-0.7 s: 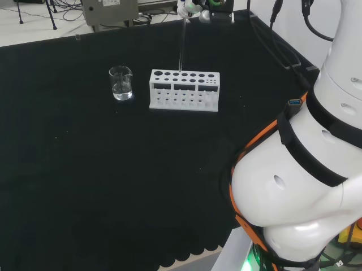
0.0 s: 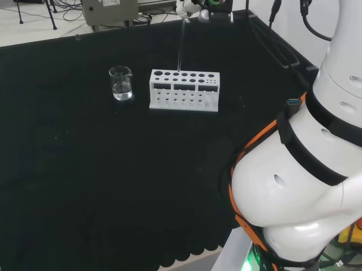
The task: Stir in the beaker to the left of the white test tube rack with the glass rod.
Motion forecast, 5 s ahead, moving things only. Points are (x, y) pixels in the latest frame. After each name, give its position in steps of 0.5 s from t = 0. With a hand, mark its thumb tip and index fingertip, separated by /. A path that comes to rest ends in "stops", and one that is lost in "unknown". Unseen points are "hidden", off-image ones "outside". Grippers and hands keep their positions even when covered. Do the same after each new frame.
glass rod: (181, 41) (167, 36) (154, 30) (131, 32) (123, 35) (119, 39) (119, 43) (122, 50) (124, 56) (123, 57) (120, 57)
robot hand: (186, 13)/(180, 12) (172, 7)/(167, 6) (158, 2)/(153, 1) (134, 2)/(129, 1) (126, 5)/(120, 3) (122, 8)/(116, 6) (123, 12)/(116, 10) (125, 20)/(119, 18) (127, 26)/(120, 24) (125, 28)/(119, 25) (122, 27)/(115, 25)

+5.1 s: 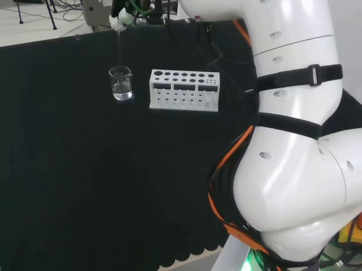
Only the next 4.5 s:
glass rod: (120, 56) (126, 55) (124, 56) (122, 57) (123, 58) (128, 58) (126, 59) (116, 57) (124, 59) (129, 59)
robot hand: (121, 27)/(115, 25) (128, 25)/(121, 23) (126, 26)/(119, 24) (124, 28)/(118, 26) (126, 29)/(119, 27) (132, 29)/(125, 27) (129, 30)/(122, 27) (118, 28)/(111, 25) (127, 30)/(120, 28) (134, 30)/(127, 27)

